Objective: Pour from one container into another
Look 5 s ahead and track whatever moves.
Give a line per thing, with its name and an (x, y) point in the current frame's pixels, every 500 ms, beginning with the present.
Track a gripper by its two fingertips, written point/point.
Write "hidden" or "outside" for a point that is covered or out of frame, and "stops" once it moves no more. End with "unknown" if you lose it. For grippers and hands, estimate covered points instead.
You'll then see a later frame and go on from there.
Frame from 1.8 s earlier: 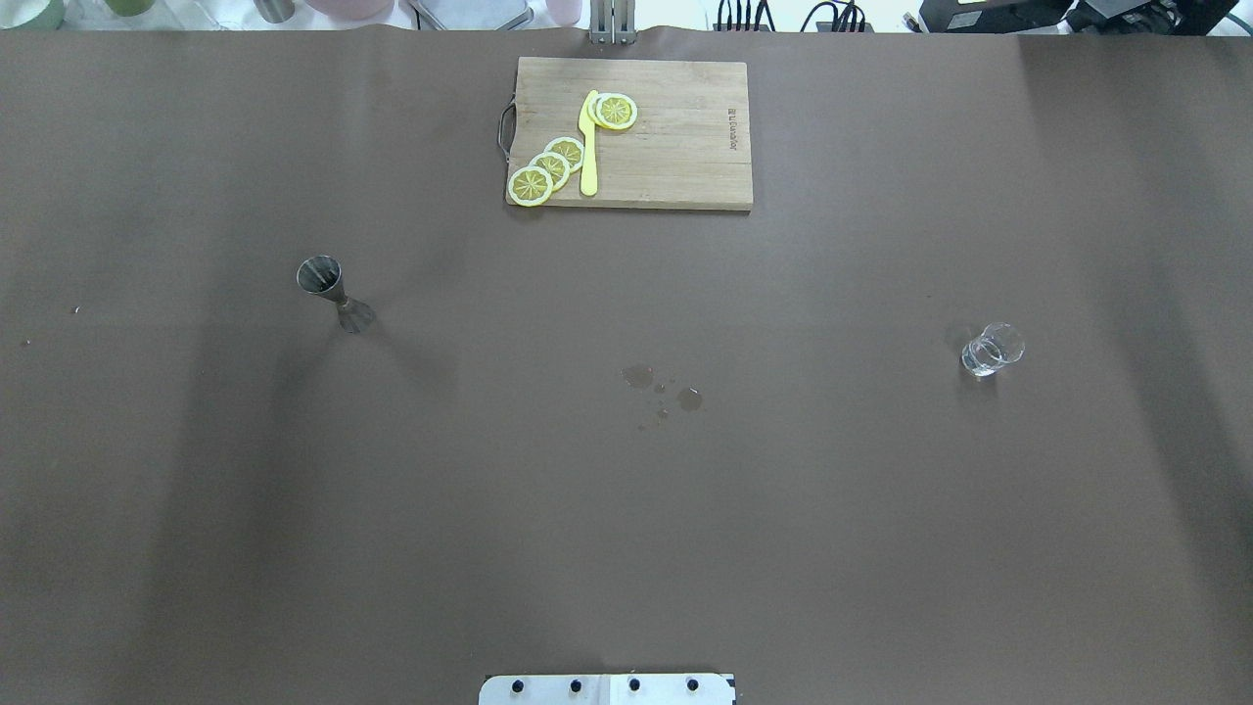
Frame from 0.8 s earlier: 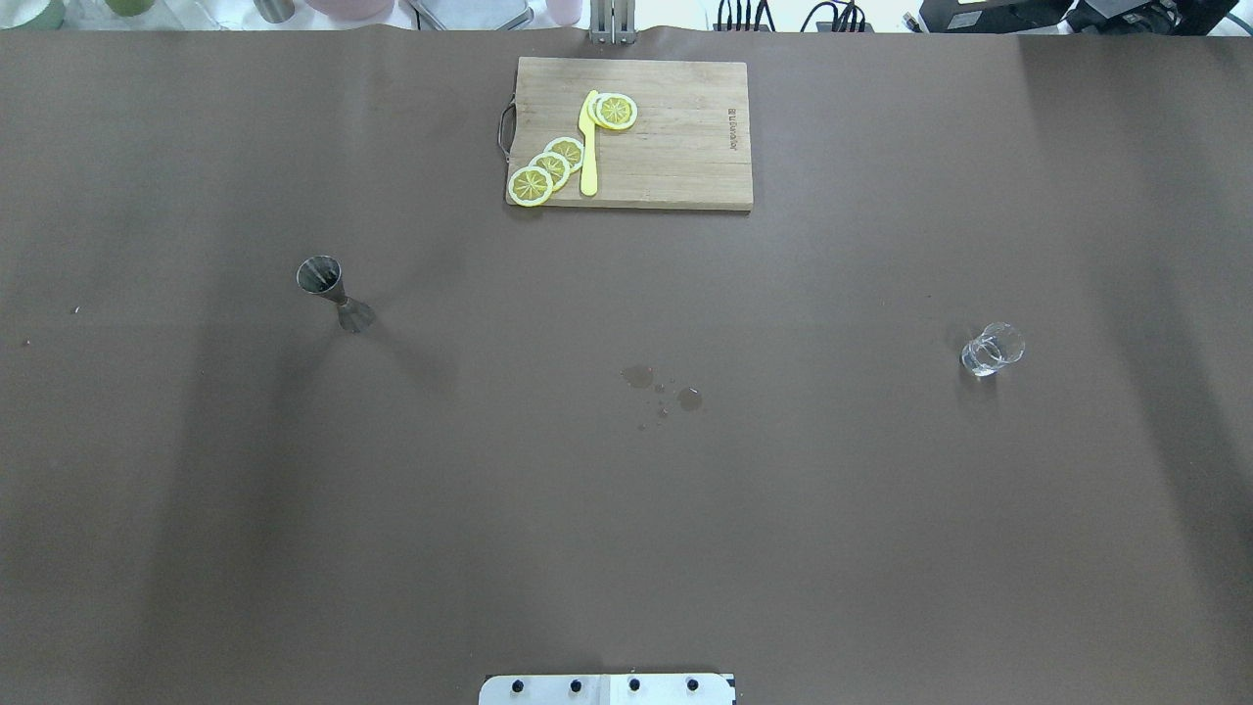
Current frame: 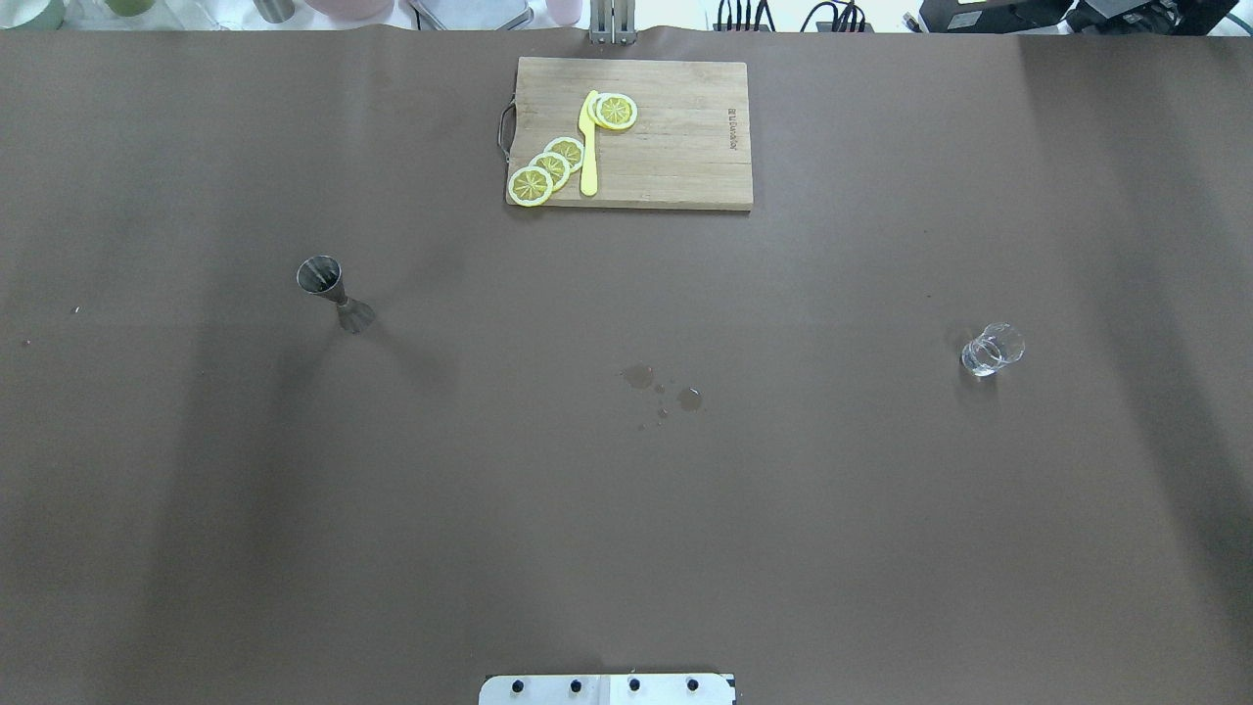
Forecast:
robot's left gripper: outside outside outside outside outside outside outside/(11, 182) outside/(99, 181) (85, 215)/(187, 194) (168, 244)/(267, 228) (212, 270)/(307, 251)
robot's right gripper: outside outside outside (1239, 292)/outside (1217, 277)/outside (1198, 262)/(1239, 211) (1180, 273)/(1220, 215) (1177, 298)/(1213, 233) (1171, 334)/(1199, 267) (1164, 372)/(1182, 305) (1158, 389)/(1168, 322)

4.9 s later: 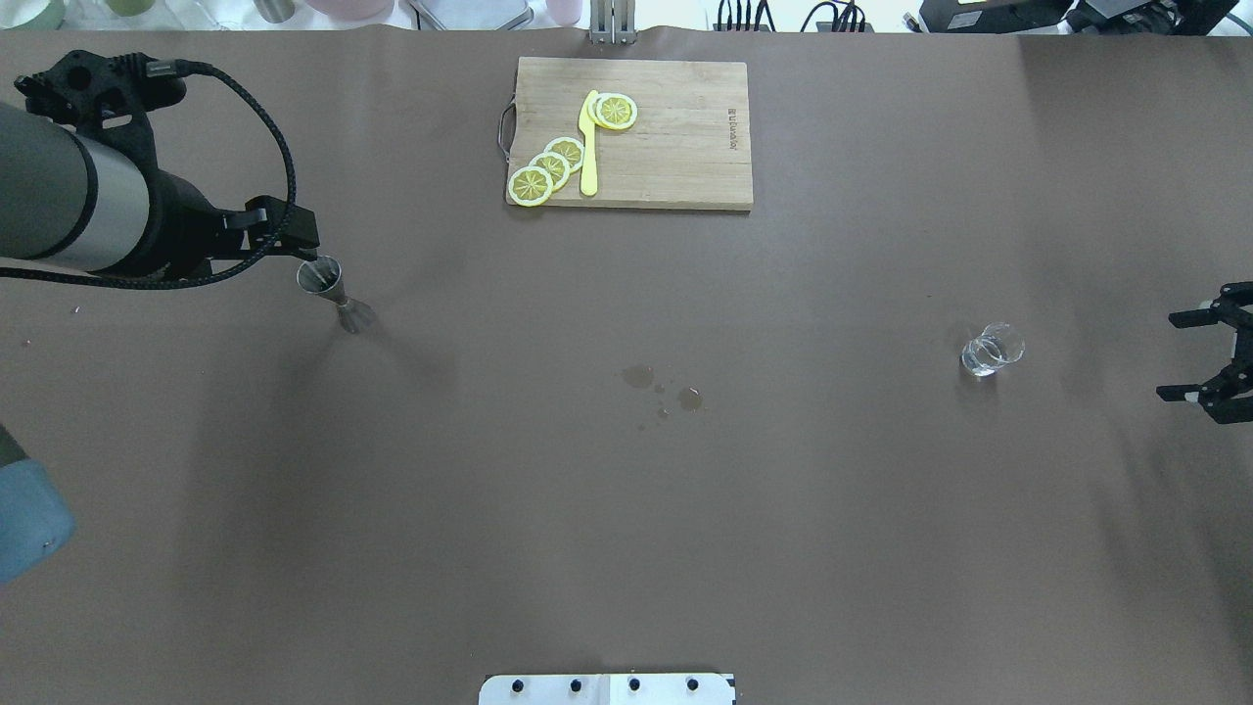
robot's left gripper: (210, 268)/(306, 250) (194, 290)/(280, 272) (230, 331)/(319, 318) (238, 314)/(327, 303) (268, 325)/(350, 316) (287, 347)/(366, 341) (308, 355)/(383, 350) (308, 352)/(380, 346) (298, 327)/(371, 320) (294, 313)/(366, 304) (298, 303)/(370, 293)
robot's right gripper: (1162, 391)/(1173, 323) (1129, 370)/(1143, 305) (1067, 367)/(1089, 304) (1035, 376)/(1057, 315) (1018, 376)/(1040, 317) (1011, 380)/(1031, 323) (1013, 382)/(1032, 325) (1015, 385)/(1032, 327) (1022, 395)/(1036, 334) (1020, 396)/(1032, 334) (1003, 383)/(1015, 321)

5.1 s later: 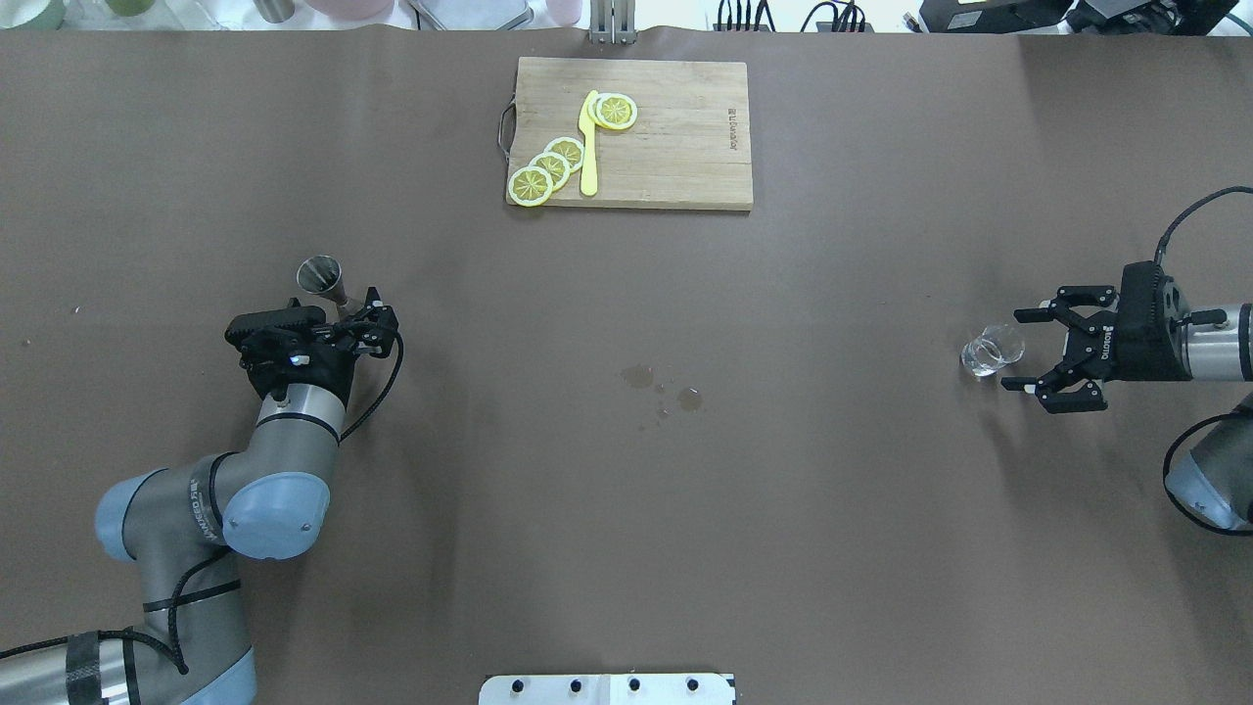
robot's left gripper: (300, 302)/(372, 292) (305, 290)/(374, 281) (313, 284)/(377, 275) (319, 280)/(371, 273) (314, 279)/(367, 272) (315, 285)/(368, 278) (321, 285)/(370, 279) (323, 287)/(365, 280) (328, 284)/(362, 279) (341, 277)/(357, 275) (331, 263)/(349, 262)
robot's right gripper: (1002, 382)/(1014, 320) (992, 371)/(1005, 309) (986, 363)/(1000, 303) (984, 361)/(999, 302) (981, 361)/(996, 303) (975, 365)/(990, 307) (970, 372)/(984, 318) (969, 368)/(981, 325) (970, 364)/(979, 331) (967, 362)/(976, 330) (966, 350)/(974, 317)

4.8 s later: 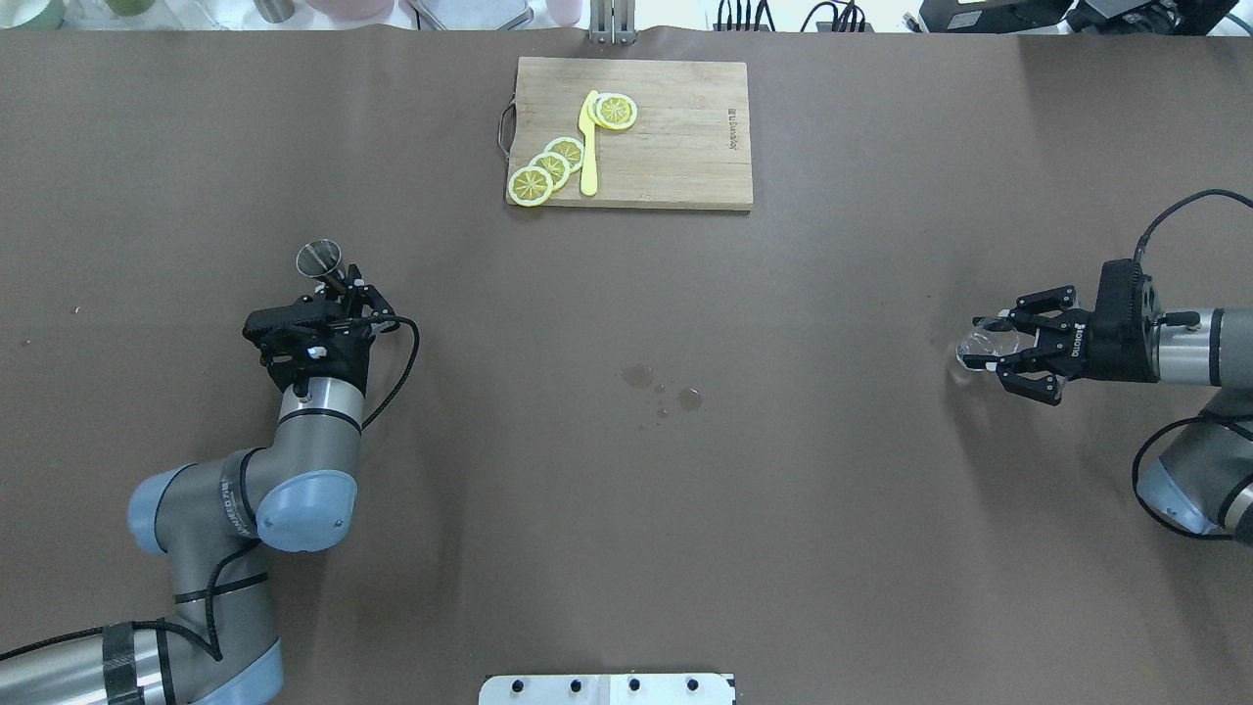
steel jigger: (333, 278) (348, 265) (364, 252) (375, 245) (382, 246) (384, 230) (450, 197) (544, 211) (601, 231) (617, 245) (658, 277)
small clear glass cup: (987, 347) (983, 313) (979, 279) (970, 250) (951, 229) (880, 227) (826, 215) (803, 233) (796, 241) (787, 245) (782, 257)
robot's left gripper: (336, 267)/(353, 265) (338, 256)/(356, 257) (377, 251)/(395, 255) (377, 238)/(394, 243) (395, 247)/(411, 253) (393, 230)/(409, 238) (453, 193)/(468, 204) (553, 205)/(564, 219) (611, 234)/(620, 249) (638, 252)/(647, 267) (671, 285)/(679, 301)
robot's right gripper: (964, 357)/(971, 324) (971, 335)/(979, 302) (956, 304)/(963, 270) (952, 266)/(959, 233) (919, 244)/(927, 209) (853, 249)/(862, 212) (801, 241)/(811, 203) (778, 262)/(787, 223) (775, 269)/(783, 230) (766, 278)/(773, 240) (764, 287)/(770, 247)

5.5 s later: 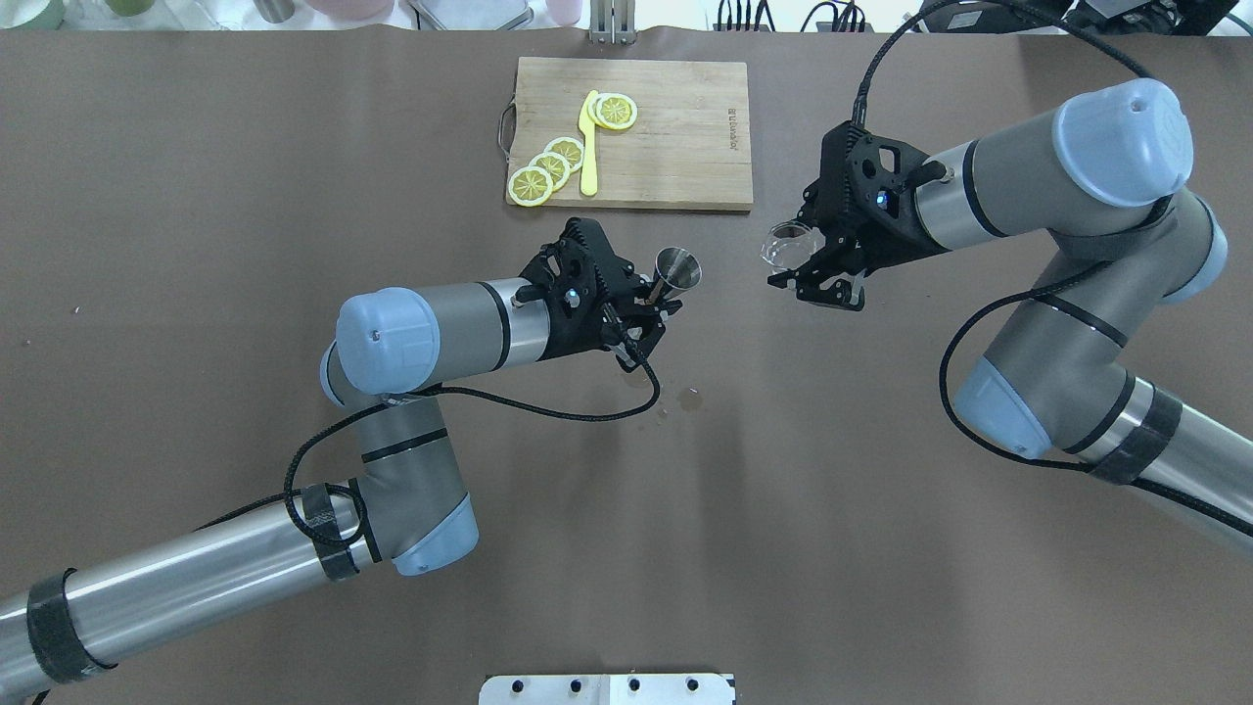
small clear glass cup: (791, 249) (768, 259) (747, 262) (736, 260) (727, 256) (719, 253) (710, 253) (700, 254) (698, 252) (704, 247) (706, 243)
robot's right gripper: (773, 283)/(775, 240) (761, 295)/(759, 250) (741, 300)/(736, 255) (729, 297)/(724, 252) (724, 295)/(716, 250) (718, 291)/(710, 246) (715, 292)/(705, 247) (705, 293)/(696, 249) (709, 290)/(698, 246) (716, 285)/(704, 241) (716, 280)/(704, 236)

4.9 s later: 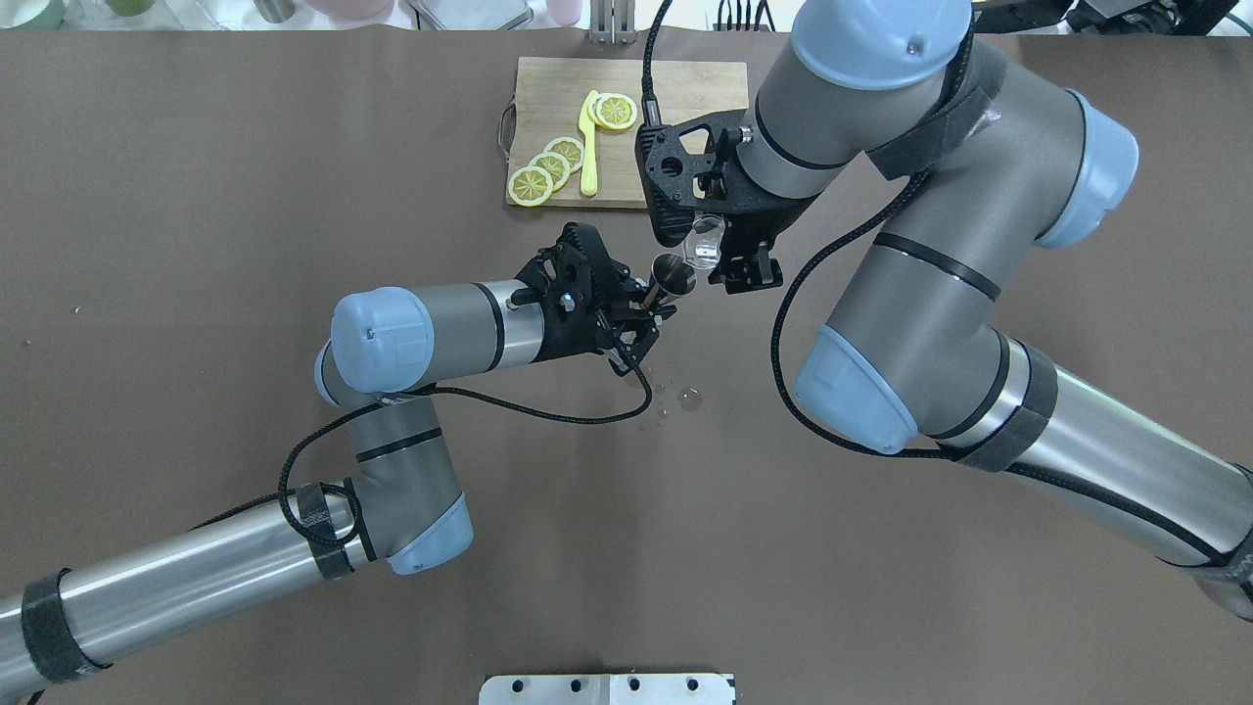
small clear glass cup: (707, 243) (704, 245) (702, 246) (701, 249) (700, 248) (696, 246) (693, 250) (691, 257) stops

